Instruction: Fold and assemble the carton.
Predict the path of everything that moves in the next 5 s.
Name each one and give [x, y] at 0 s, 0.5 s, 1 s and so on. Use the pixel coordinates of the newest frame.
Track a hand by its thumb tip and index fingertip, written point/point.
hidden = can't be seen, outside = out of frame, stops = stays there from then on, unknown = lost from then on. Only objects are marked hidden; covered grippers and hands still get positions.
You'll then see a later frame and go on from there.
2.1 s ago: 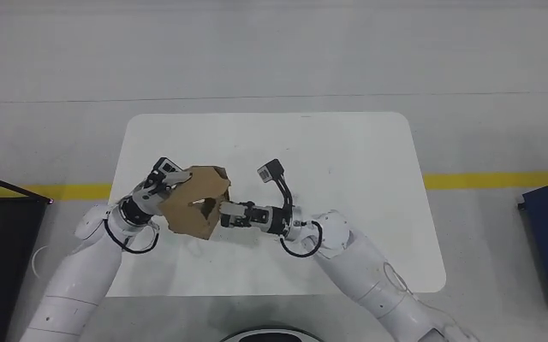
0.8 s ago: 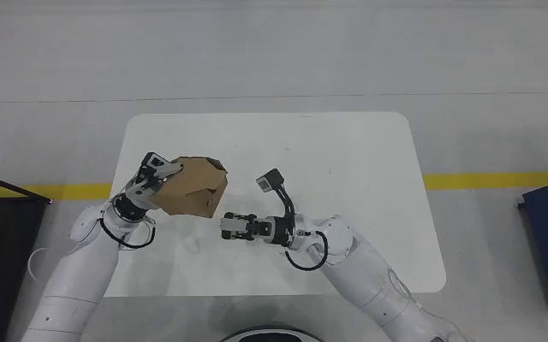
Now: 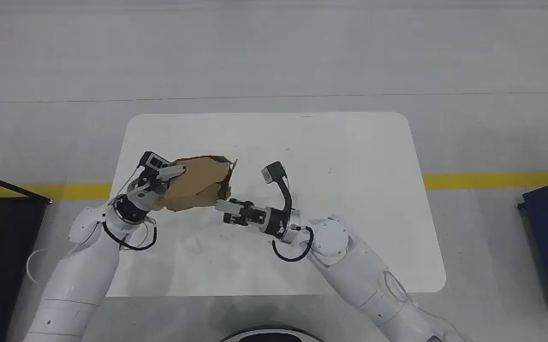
brown cardboard carton: [198, 182] [203, 184] [200, 188] [187, 201] [197, 209] [185, 194] [192, 174] [223, 188] [222, 199] [218, 206] [213, 208]
hand on the left: [186, 168]/[185, 183] [191, 182]/[187, 188] [185, 183]/[184, 192] [170, 192]/[172, 203] [190, 198]/[181, 209] [176, 178]/[175, 193] [173, 162]/[182, 179] [205, 171]/[207, 189] [214, 182]/[208, 197] [213, 191]/[206, 203] [209, 194]/[201, 205]
hand on the right: [216, 204]/[227, 218] [223, 190]/[234, 205] [234, 188]/[233, 203] [245, 188]/[238, 204] [227, 206]/[230, 219] [254, 189]/[235, 209] [251, 196]/[240, 210] [259, 193]/[253, 209] [248, 193]/[254, 209] [253, 182]/[260, 205] [256, 178]/[261, 204]

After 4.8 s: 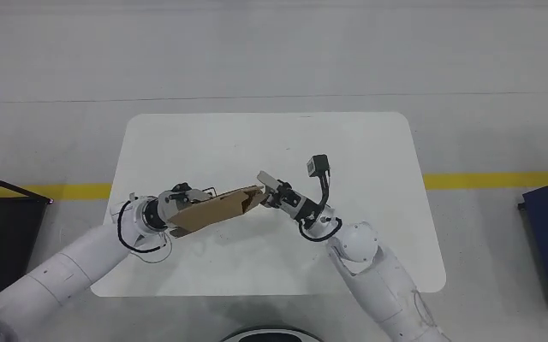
brown cardboard carton: [216, 209] [208, 207] [200, 204] [196, 206] [194, 207] [192, 204] [190, 202] [189, 201] [190, 203] stops
hand on the left: [211, 197]/[204, 206] [205, 190]/[198, 203] [198, 183]/[192, 200] [196, 180]/[188, 199] [196, 179]/[186, 199] [194, 177]/[184, 196] [191, 175]/[181, 194] [191, 175]/[181, 193] [194, 178]/[182, 196] stops
hand on the right: [259, 174]/[265, 201] [251, 183]/[257, 208] [244, 192]/[249, 214] [239, 198]/[242, 219] [237, 201]/[239, 220] [236, 200]/[239, 219] [236, 199]/[239, 217] [229, 201]/[238, 218] [214, 209]/[235, 223] [209, 208]/[230, 223] [200, 207]/[223, 222]

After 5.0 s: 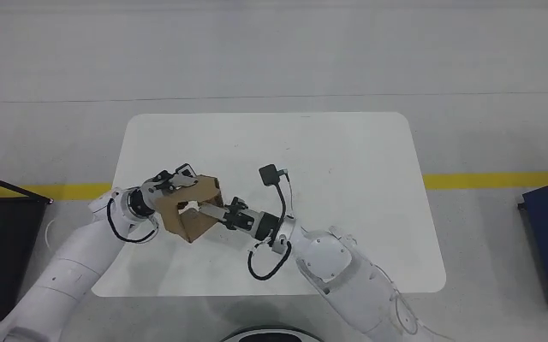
hand on the right: [200, 207]/[223, 222] [201, 200]/[224, 219] [218, 202]/[236, 220] [220, 192]/[237, 210] [208, 219]/[229, 219] [202, 223]/[226, 217] [201, 212]/[228, 213] [234, 208]/[231, 216] [276, 192]/[228, 216] [262, 165]/[211, 205] [266, 174]/[212, 208]

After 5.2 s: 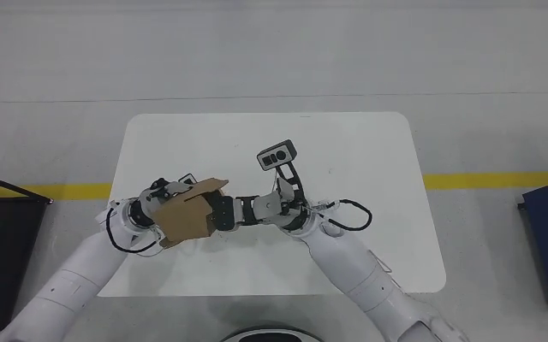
brown cardboard carton: [188, 214] [188, 219] [185, 217] [185, 218] [183, 217] [189, 226] [194, 234] [193, 233] [191, 231] [191, 231] [194, 236]
hand on the left: [192, 187]/[181, 207] [196, 193]/[184, 213] [193, 190]/[181, 211] [192, 190]/[181, 210] [190, 189]/[179, 210] [196, 199]/[184, 218] [201, 208]/[188, 226] [200, 207]/[187, 226] [197, 205]/[184, 223] [196, 204]/[185, 224] [200, 209]/[186, 227]
hand on the right: [278, 179]/[211, 211] [265, 179]/[205, 217] [275, 169]/[211, 215] [275, 152]/[208, 206] [271, 152]/[209, 204] [304, 147]/[237, 188] [313, 142]/[249, 179] [289, 144]/[233, 188] [276, 160]/[221, 206] [279, 154]/[222, 199] [281, 146]/[225, 197]

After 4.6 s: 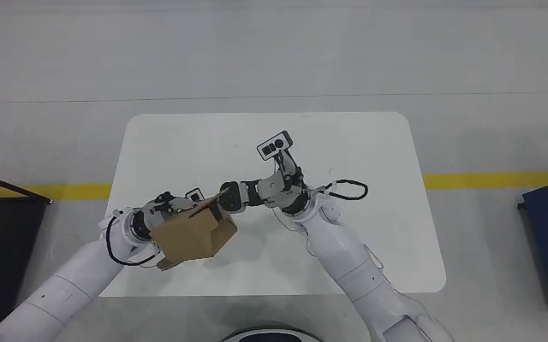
brown cardboard carton: [192, 232] [194, 237] [192, 236] [187, 230] [181, 222] [178, 217] [183, 221] [189, 227] stops
hand on the left: [196, 204]/[185, 224] [200, 210]/[187, 228] [202, 208]/[187, 227] [197, 202]/[182, 222] [191, 196]/[176, 215] [184, 191]/[172, 212] [187, 197]/[176, 216] [193, 204]/[181, 221] stops
hand on the right: [281, 151]/[223, 197] [281, 145]/[225, 197] [267, 159]/[221, 205] [253, 177]/[218, 213] [247, 191]/[220, 216] [257, 180]/[238, 207] [251, 172]/[248, 203] [233, 189]/[250, 218] [221, 218]/[250, 237] [217, 222]/[249, 240] [214, 217]/[248, 237]

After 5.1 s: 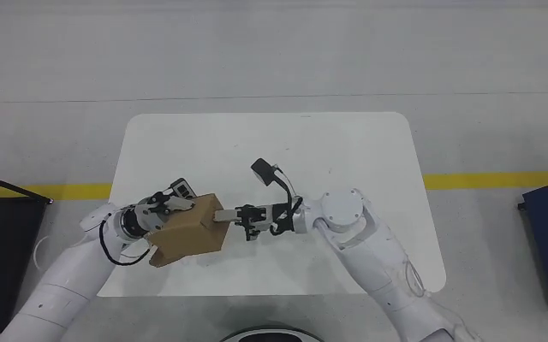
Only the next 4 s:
brown cardboard carton: [188, 228] [188, 227] [193, 230] [191, 230] [190, 230] [192, 229] [196, 226] [209, 233] [231, 237]
hand on the left: [194, 204]/[181, 222] [192, 203]/[181, 221] [199, 207]/[186, 224] [200, 207]/[186, 224] [202, 208]/[187, 224] [204, 206]/[189, 223] [206, 204]/[194, 221] [234, 221]/[217, 232] [258, 229]/[239, 233]
hand on the right: [214, 215]/[248, 236] [235, 206]/[259, 229] [242, 214]/[265, 234] [229, 218]/[257, 236] [216, 222]/[249, 238] [222, 217]/[252, 234] [241, 206]/[262, 227] [303, 199]/[300, 222] [325, 202]/[315, 225]

